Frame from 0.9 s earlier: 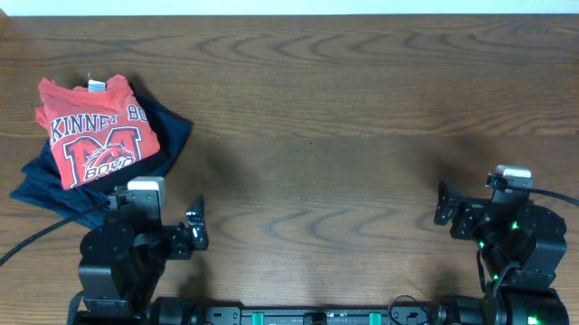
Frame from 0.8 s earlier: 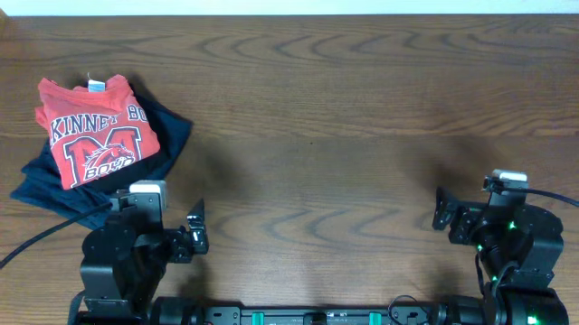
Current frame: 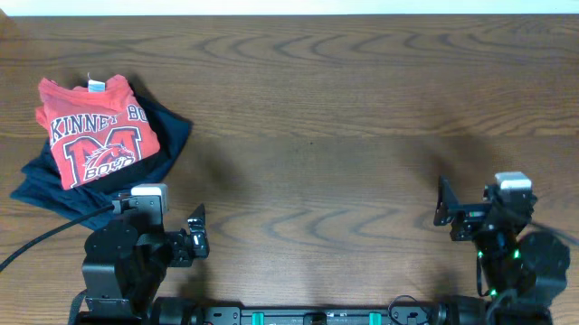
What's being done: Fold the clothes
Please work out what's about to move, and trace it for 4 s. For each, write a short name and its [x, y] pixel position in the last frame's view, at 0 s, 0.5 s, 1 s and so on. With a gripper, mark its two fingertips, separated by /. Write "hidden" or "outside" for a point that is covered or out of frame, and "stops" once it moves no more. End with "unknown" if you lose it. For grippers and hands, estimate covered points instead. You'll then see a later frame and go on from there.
robot's left gripper: [150, 205]/[201, 205] [150, 205]/[201, 205] [150, 205]/[201, 205] [150, 205]/[201, 205] [150, 205]/[201, 205] [160, 201]/[209, 203] [165, 180]/[213, 183] stops
robot's right gripper: [441, 177]/[497, 174] [424, 178]/[477, 172] [419, 183]/[470, 177] stops

